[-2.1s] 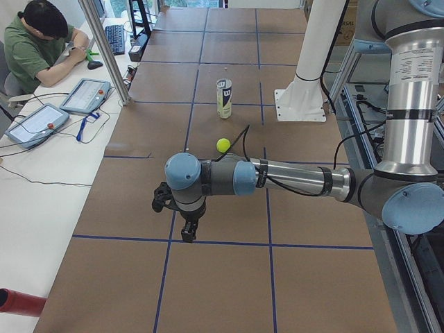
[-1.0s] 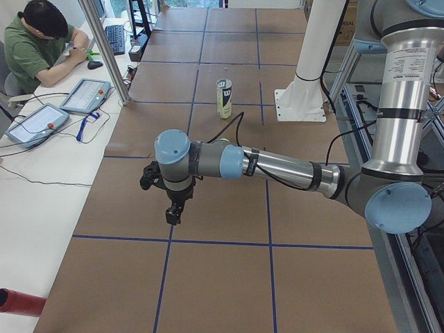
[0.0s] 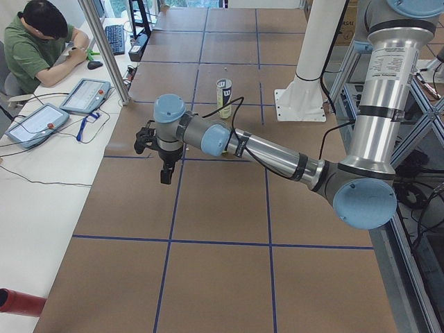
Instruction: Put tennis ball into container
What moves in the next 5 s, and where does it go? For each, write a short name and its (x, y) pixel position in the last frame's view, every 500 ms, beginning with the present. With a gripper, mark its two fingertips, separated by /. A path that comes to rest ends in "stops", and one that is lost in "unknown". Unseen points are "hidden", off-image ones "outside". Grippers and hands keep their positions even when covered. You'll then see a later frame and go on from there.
yellow tennis ball: (223, 145) (223, 145) (223, 145) (223, 145) (223, 145) (223, 145) (223, 145) (223, 145) (223, 142) (223, 134) (222, 121)
robot gripper: (165, 184)/(169, 173) (186, 169)/(188, 159) (207, 154)/(208, 145) (217, 148)/(218, 140) (219, 150)/(220, 142) (221, 152)/(222, 144) (221, 153)/(223, 144) (222, 153)/(223, 145) (222, 151)/(223, 142) (222, 143)/(223, 134) (221, 129)/(222, 121)

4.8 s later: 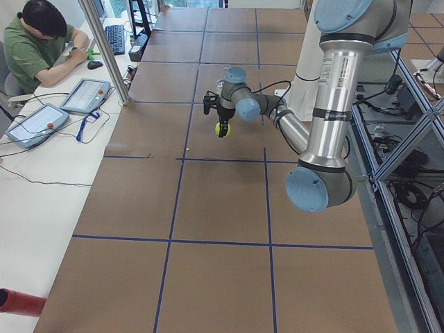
yellow tennis ball: (223, 129) (222, 110) (221, 90) (221, 76) (223, 78) (223, 81) (224, 84) stops
robot gripper: (221, 137)/(223, 129) (221, 117)/(222, 109) (220, 96)/(221, 89) (221, 81)/(221, 75) (223, 83)/(223, 76) (223, 84)/(223, 75) (223, 85)/(223, 75) (223, 87)/(223, 77) (215, 101)/(216, 90) (189, 139)/(192, 131) (164, 177)/(168, 171)

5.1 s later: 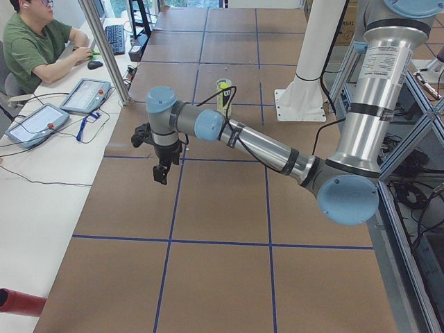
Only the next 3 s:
robot gripper: (160, 182)/(164, 178) (172, 214)/(176, 206) (185, 246)/(188, 235) (188, 251)/(191, 239) (189, 249)/(192, 238) (189, 247)/(192, 236) (188, 244)/(191, 234)

